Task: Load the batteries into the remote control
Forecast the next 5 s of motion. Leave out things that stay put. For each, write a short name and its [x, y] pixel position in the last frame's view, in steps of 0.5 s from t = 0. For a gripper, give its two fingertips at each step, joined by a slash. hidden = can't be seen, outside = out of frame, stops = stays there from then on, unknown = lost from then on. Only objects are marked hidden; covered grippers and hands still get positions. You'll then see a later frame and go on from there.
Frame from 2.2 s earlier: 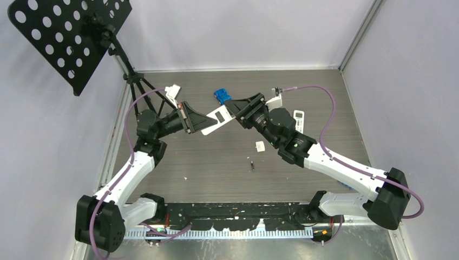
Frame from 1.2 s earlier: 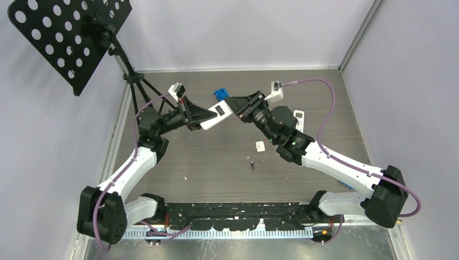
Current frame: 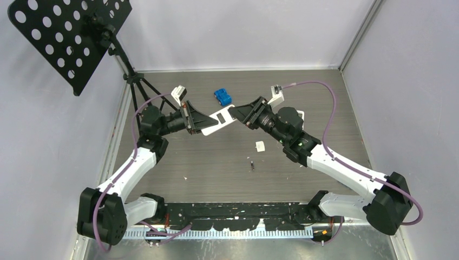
red and white remote control: [219, 120] [219, 120] [220, 121] [220, 122] [218, 129] [208, 139] [207, 141] stops
small black battery: [231, 114] [231, 114] [232, 116] [232, 116] [229, 124] [217, 135] [216, 136] stops
small black battery: [252, 166] [252, 166] [252, 166] [252, 166] [252, 166] [252, 166] [254, 166] [258, 162] [260, 161] [259, 160] [257, 157]
robot's left gripper: [218, 122]/[218, 121] [218, 122]/[218, 121] [218, 123]/[218, 122] [218, 123]/[218, 122] [216, 131]/[216, 131] [206, 141]/[208, 140] [205, 142]/[207, 141] stops
robot's right gripper: [229, 109]/[232, 111] [228, 110]/[230, 111] [229, 107]/[232, 109] [230, 108]/[231, 109] [246, 107]/[254, 110] [253, 151]/[263, 152] [252, 164]/[257, 163] [259, 157]/[259, 158] [264, 160]/[264, 160] [262, 152]/[268, 158] [256, 149]/[267, 143]

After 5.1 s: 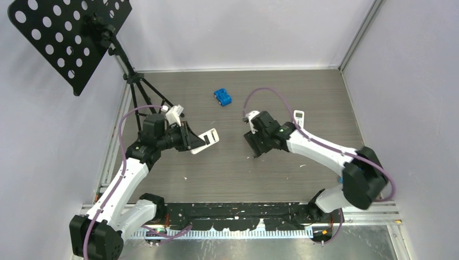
red and white remote control: [204, 141] [204, 143] [204, 143] [204, 143] [208, 142] [215, 140] [218, 139] [219, 139] [219, 138] [219, 134] [218, 120]
small black battery: [213, 136] [212, 138] [213, 138] [213, 139] [217, 138] [225, 136] [228, 135] [229, 135] [229, 135] hidden [228, 113]
small black battery: [257, 157] hidden hidden hidden hidden [240, 141] hidden hidden hidden hidden [230, 111]
robot's left gripper: [202, 142]/[204, 142] [202, 143]/[204, 143] [202, 143]/[204, 143] [202, 144]/[204, 143] [205, 143]/[207, 143] [215, 142]/[216, 141] [217, 142]/[218, 141] [218, 141]/[218, 140] [218, 141]/[218, 140] [218, 136]/[219, 135] [217, 120]/[216, 117]
robot's right gripper: [256, 151]/[266, 144] [258, 161]/[263, 152] [255, 157]/[258, 151] [255, 157]/[259, 153] [257, 155]/[257, 154] [241, 137]/[242, 136] [235, 137]/[236, 136] [232, 136]/[234, 135] [232, 136]/[237, 134] [228, 125]/[243, 123] [237, 110]/[246, 116]

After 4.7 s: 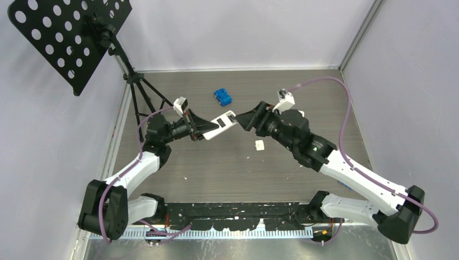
red and white remote control: [219, 125] [217, 116] [216, 117] [215, 117] [216, 119] [217, 127] [216, 139] [215, 147] stops
small black battery: [230, 119] [227, 108] [226, 109] [225, 109] [226, 111] [228, 121] [227, 135] [227, 144] stops
small black battery: [232, 118] [229, 106] [228, 107] [227, 108] [229, 110] [230, 120] [230, 133] [230, 143] stops
white battery cover: [260, 145] [260, 145] [260, 145] [260, 145] [260, 145] [260, 145] [260, 145] [260, 145] [257, 146] hidden [247, 146]
robot's left gripper: [219, 127]/[219, 126] [217, 118]/[216, 116] [216, 119]/[215, 116] [215, 120]/[214, 117] [216, 122]/[215, 120] [215, 128]/[216, 127] [213, 145]/[214, 145] [212, 149]/[213, 149] stops
robot's right gripper: [236, 117]/[248, 120] [233, 108]/[240, 115] [230, 107]/[234, 112] [231, 105]/[235, 110] [231, 107]/[232, 109] [235, 109]/[244, 114] [250, 117]/[262, 121] [255, 140]/[268, 142] [256, 143]/[265, 145] [242, 148]/[249, 151] [245, 148]/[262, 145]

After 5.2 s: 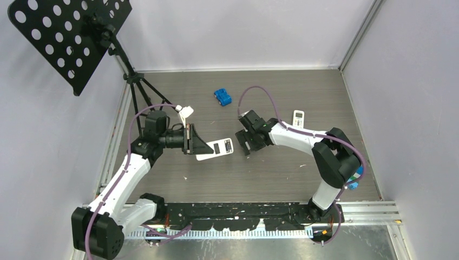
red and white remote control: [214, 149] [214, 149] [214, 150] [214, 152] [217, 159] [218, 165] [218, 167] stops
small black battery: [226, 147] [226, 147] [226, 148] [227, 150] [229, 158] hidden hidden hidden hidden hidden hidden
small black battery: [229, 146] [229, 147] [229, 147] [229, 150] [231, 158] hidden hidden hidden hidden hidden hidden
white battery cover: [247, 146] [245, 146] hidden [242, 139] [238, 151] hidden hidden hidden hidden hidden hidden
robot's left gripper: [212, 150]/[213, 150] [212, 151]/[213, 151] [212, 151]/[213, 151] [212, 151]/[213, 151] [214, 159]/[215, 158] [217, 166]/[218, 166] stops
robot's right gripper: [247, 152]/[262, 144] [244, 150]/[256, 141] [247, 149]/[254, 143] [247, 145]/[254, 138] [243, 154]/[247, 144] [238, 167]/[239, 155] [237, 171]/[237, 159] stops

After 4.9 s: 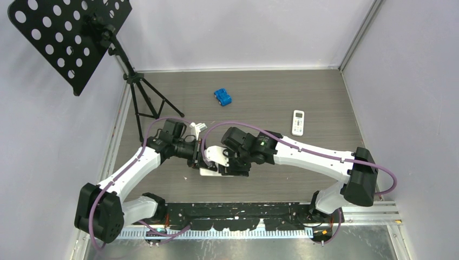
red and white remote control: [217, 169] [217, 169] [217, 169] [218, 168] [219, 167] [219, 166] [220, 164] [221, 159] [222, 151] [222, 144] [222, 142]
white battery cover: hidden hidden hidden hidden hidden hidden hidden [235, 156] [236, 149] [236, 141] [237, 138]
robot's left gripper: [216, 169]/[217, 169] [216, 169]/[217, 169] [216, 169]/[217, 168] [217, 168]/[218, 167] [217, 168]/[218, 167] [217, 167]/[218, 167] [219, 164]/[220, 163] [219, 161]/[220, 160] [220, 149]/[220, 149] [221, 145]/[221, 145] [220, 143]/[220, 143]
robot's right gripper: [236, 173]/[235, 161] [236, 174]/[235, 161] [236, 174]/[235, 161] [236, 174]/[234, 162] [234, 173]/[233, 161] [234, 174]/[233, 159] [231, 174]/[231, 153] [231, 156]/[241, 140] [232, 142]/[241, 141] [232, 140]/[234, 140] [234, 137]/[234, 137]

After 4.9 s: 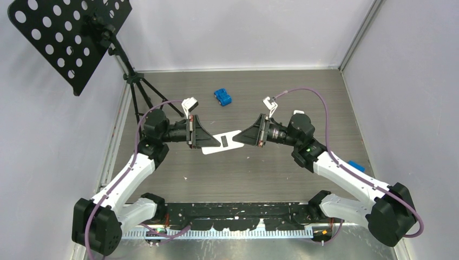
red and white remote control: [222, 142] [221, 141] [217, 140] [218, 142] [219, 144] [218, 144] hidden hidden [268, 125] stops
robot's left gripper: [220, 143]/[220, 143] [220, 143]/[220, 142] [217, 142]/[216, 142] [220, 145]/[220, 145] [218, 147]/[218, 147] [217, 144]/[218, 144] [193, 138]/[208, 135] [188, 142]/[205, 139] [188, 143]/[205, 140] [186, 144]/[203, 140] [168, 141]/[188, 138]
robot's right gripper: [233, 137]/[234, 137] [232, 137]/[232, 137] [223, 137]/[224, 137] [224, 146]/[225, 143] [230, 143]/[231, 142] [225, 140]/[226, 139] [251, 119]/[255, 117] [273, 121]/[275, 118] [263, 133]/[268, 128] [249, 142]/[263, 131] [284, 116]/[306, 115]

